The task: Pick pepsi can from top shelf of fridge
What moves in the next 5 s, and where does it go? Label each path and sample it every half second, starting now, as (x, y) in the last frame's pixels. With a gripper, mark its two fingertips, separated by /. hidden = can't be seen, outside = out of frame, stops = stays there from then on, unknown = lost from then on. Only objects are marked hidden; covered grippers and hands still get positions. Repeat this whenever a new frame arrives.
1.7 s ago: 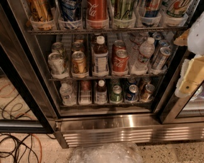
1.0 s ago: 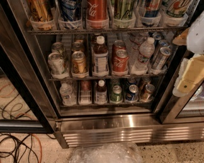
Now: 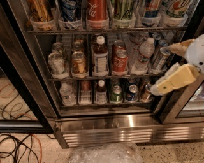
robot gripper with yellow fingers: (152, 90)/(168, 47) (139, 84)/(162, 43) (132, 82)/(159, 41) (124, 79)/(155, 39) (109, 72)/(145, 34) (98, 69)/(137, 31) (87, 65)/(129, 28) (77, 62)/(123, 25) (79, 54)/(128, 28) (83, 49)/(132, 29) (79, 46)/(129, 27)

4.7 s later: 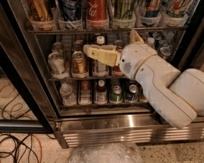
robot gripper with yellow fingers: (84, 48)/(133, 30) (76, 45)/(127, 26) (69, 43)/(120, 21) (61, 42)/(113, 18) (51, 44)/(103, 18) (49, 40)/(104, 15) (47, 36)/(106, 13) (45, 39)/(101, 12) (43, 40)/(96, 10) (41, 39)/(93, 8) (39, 37)/(92, 9)

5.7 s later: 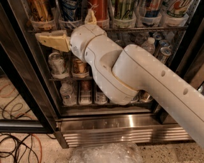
robot gripper with yellow fingers: (36, 35)/(90, 10) (36, 35)/(92, 10) (37, 34)/(94, 11) (39, 32)/(93, 12) (44, 28)/(87, 12) (45, 27)/(86, 12) (47, 26)/(84, 12) (46, 26)/(85, 12) (46, 27)/(86, 12) (48, 26)/(83, 12) (52, 24)/(79, 13)

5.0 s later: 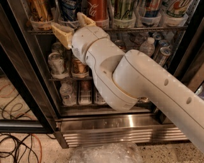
blue Pepsi can: (70, 11) (70, 11) (70, 11) (70, 11) (70, 11) (71, 10) (71, 10) (70, 8) stops
robot gripper with yellow fingers: (52, 24)/(79, 13) (51, 24)/(80, 13) (50, 24)/(80, 13) (52, 21)/(83, 11) (53, 18)/(85, 8) (53, 16)/(84, 7) (52, 14)/(83, 5) (50, 9)/(81, 1) (49, 8)/(81, 0) (50, 5)/(82, 0) (52, 4)/(81, 0)

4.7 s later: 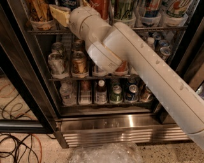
blue Pepsi can: (69, 7) (70, 7) (71, 6) (71, 6) (71, 5) (70, 2) hidden hidden hidden (64, 19) (67, 21)
robot gripper with yellow fingers: (50, 5)/(82, 0) (53, 4)/(81, 0) (56, 3)/(80, 0) (56, 3)/(80, 0) (56, 1)/(80, 0) (56, 0)/(80, 0) (55, 0)/(79, 0) (53, 2)/(78, 1) (51, 9)/(76, 3) (48, 16)/(74, 6) (50, 22)/(77, 9)

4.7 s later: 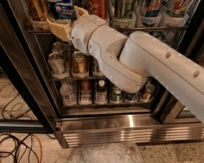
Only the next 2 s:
blue Pepsi can: (64, 19) (69, 23) (74, 27) (80, 32) (88, 40)
robot gripper with yellow fingers: (47, 18)/(74, 6) (52, 23)/(79, 10) (57, 28)/(84, 14) (63, 34)/(90, 19) (71, 42)/(98, 26)

